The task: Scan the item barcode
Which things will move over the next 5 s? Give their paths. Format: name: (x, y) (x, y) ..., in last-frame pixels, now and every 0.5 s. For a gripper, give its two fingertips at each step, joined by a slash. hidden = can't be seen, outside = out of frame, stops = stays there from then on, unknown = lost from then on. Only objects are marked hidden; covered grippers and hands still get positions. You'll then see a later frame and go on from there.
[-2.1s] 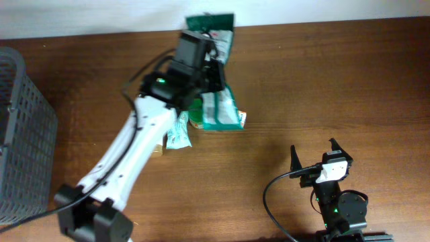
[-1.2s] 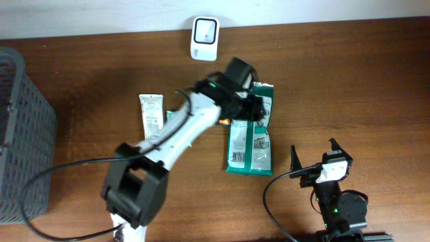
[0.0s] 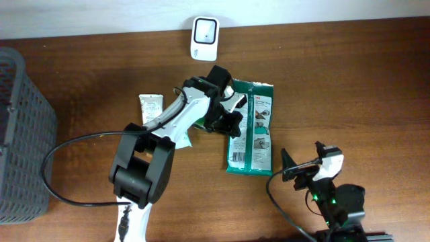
green 3M gloves packet: (250, 128) (250, 128) (250, 128) (250, 128) (250, 128) (250, 128) (250, 128) (251, 127) (251, 119) (246, 101) (239, 89)
jar with green lid: (197, 113) hidden (197, 113) hidden (179, 99) stops
robot's left gripper: (239, 135)/(239, 135) (227, 131)/(227, 131) (207, 116)/(207, 116) (209, 115)/(209, 115) (235, 134)/(235, 134) (234, 138)/(234, 138) (234, 138)/(234, 138) (234, 138)/(234, 138) (218, 98)/(218, 98) (133, 75)/(133, 75) (95, 77)/(131, 72)
robot's right gripper: (284, 151)/(314, 144) (280, 110)/(312, 108) (277, 111)/(308, 111) (277, 111)/(308, 111) (274, 116)/(304, 117) (276, 121)/(296, 128) (262, 129)/(273, 135) (253, 133)/(253, 134) (259, 120)/(259, 120) (258, 96)/(258, 96) (237, 103)/(237, 103)

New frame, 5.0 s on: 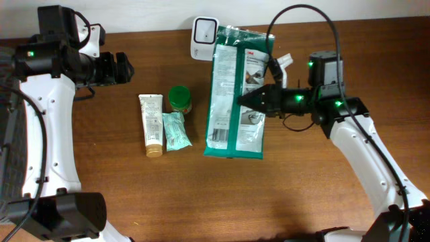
green 3M gloves packet: (239, 92) (242, 46) (230, 24) hidden hidden hidden (349, 92) (336, 104) (328, 112) stops
robot's right gripper: (239, 103)/(239, 103) (245, 53)/(245, 53) outside (201, 11)/(201, 11) (201, 17)/(201, 17) (257, 22)/(257, 22) (346, 86)/(346, 86) (337, 109)/(346, 118) (294, 83)/(309, 84) (243, 104)/(256, 98) (238, 117)/(247, 111)

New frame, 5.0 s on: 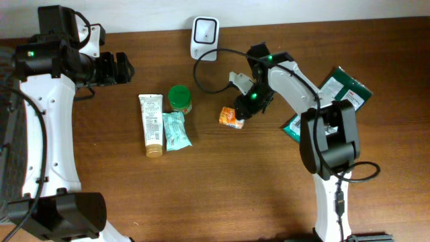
small orange pack: (232, 118) (230, 116) (225, 115) (223, 115) (221, 105) (221, 93) (229, 75) (232, 64) (222, 23) hidden hidden
robot's right gripper: (237, 118)/(246, 112) (238, 119)/(239, 119) (225, 121)/(233, 122) (222, 122)/(232, 123) (233, 125)/(233, 125) (223, 94)/(223, 94) (231, 82)/(231, 82) (232, 88)/(232, 88) (224, 44)/(224, 44) (214, 11)/(214, 11) (214, 26)/(214, 26)

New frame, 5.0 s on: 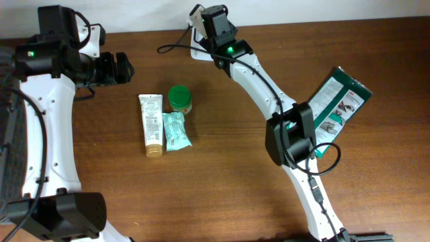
small orange pack: hidden hidden hidden hidden (228, 39) (311, 84) (320, 114) stops
robot's right gripper: (214, 26)/(214, 26) (218, 28)/(218, 28) (215, 19)/(215, 18) (212, 31)/(212, 31) (237, 49)/(238, 49) (314, 87)/(314, 88) (312, 111)/(327, 117) (271, 74)/(301, 78) (206, 76)/(236, 72) (189, 83)/(218, 77) (168, 86)/(195, 78)

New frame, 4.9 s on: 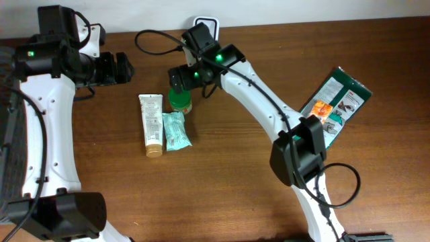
jar with green lid: (179, 99) (181, 100) (181, 101) (181, 101) (193, 103) (205, 106) (215, 108) (216, 109) (218, 107) (228, 103) (231, 100)
robot's right gripper: (171, 85)/(199, 77) (165, 93)/(191, 84) (167, 99)/(186, 92) (169, 100)/(186, 94) (197, 101)/(213, 94) (205, 104)/(221, 95) (204, 104)/(226, 102) (209, 111)/(226, 94) (210, 112)/(222, 98) (224, 98)/(240, 96) (225, 96)/(246, 96)

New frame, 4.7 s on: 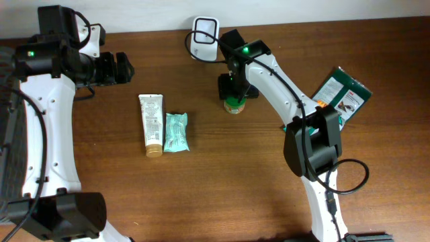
jar with green lid: (234, 101) (229, 100) (223, 93) (216, 68) (218, 67) hidden hidden (208, 10) hidden hidden (284, 84)
robot's right gripper: (225, 96)/(245, 96) (227, 96)/(245, 95) (206, 90)/(219, 89) (226, 56)/(228, 61) (220, 66)/(225, 69) (205, 47)/(217, 40) (200, 18)/(207, 5) (206, 19)/(211, 6) (207, 24)/(215, 12) (230, 59)/(241, 49) (280, 79)/(292, 76)

